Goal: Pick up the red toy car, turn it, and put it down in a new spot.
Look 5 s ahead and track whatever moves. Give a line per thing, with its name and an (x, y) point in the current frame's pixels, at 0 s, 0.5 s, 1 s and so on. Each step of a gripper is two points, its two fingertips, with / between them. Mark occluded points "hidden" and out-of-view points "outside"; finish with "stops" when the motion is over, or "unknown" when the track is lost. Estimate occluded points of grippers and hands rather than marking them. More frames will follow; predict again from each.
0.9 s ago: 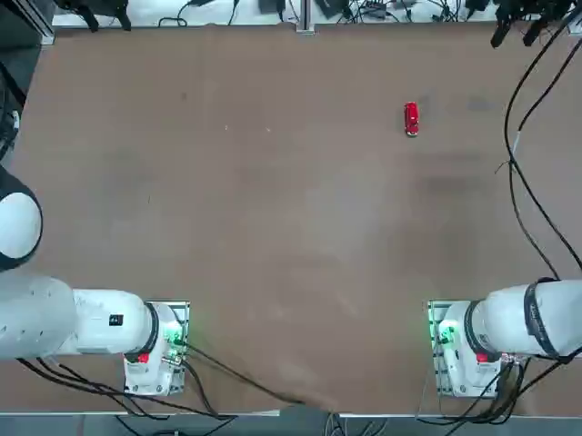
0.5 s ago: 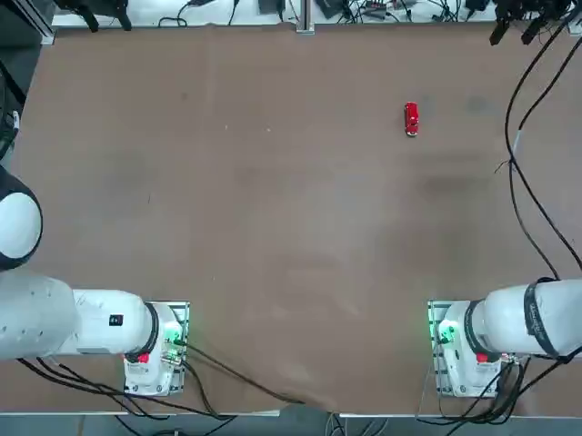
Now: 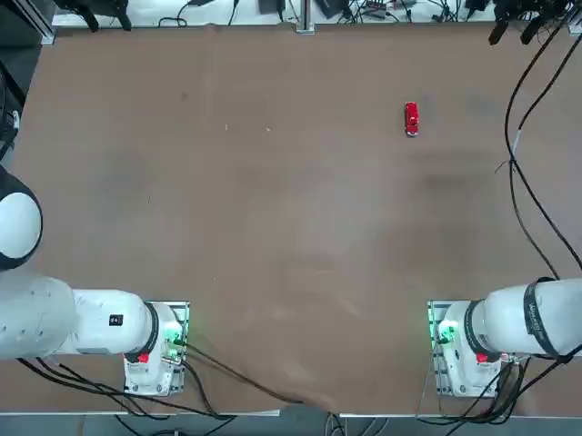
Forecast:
red toy car: (411, 119) (411, 119) (411, 119) (411, 119) (411, 119) (411, 119) (411, 119) (411, 119) (413, 118) (428, 104) (459, 87)
right gripper: (492, 44)/(525, 43) (492, 47)/(524, 46) (491, 57)/(523, 56) (478, 66)/(509, 66) (448, 79)/(476, 81) (432, 91)/(457, 93) (416, 104)/(439, 105) (404, 114)/(424, 116) (405, 118)/(421, 119) (420, 104)/(435, 105) (451, 86)/(467, 90)

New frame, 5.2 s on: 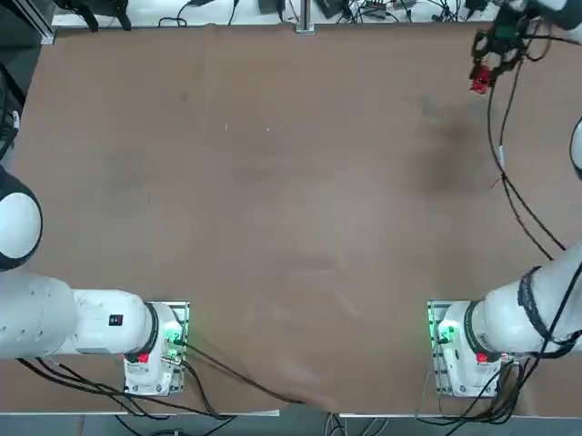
red toy car: (481, 79) (512, 76) (529, 76) (534, 84) (533, 91) stops
right gripper: (472, 78)/(489, 84) (506, 71)/(519, 84) (526, 69)/(535, 85) (532, 76)/(539, 92) (531, 84)/(538, 99) (531, 84)/(538, 104) (537, 74)/(547, 99) (550, 58)/(568, 81) (530, 43)/(558, 60) (508, 37)/(538, 47) (488, 34)/(518, 37)

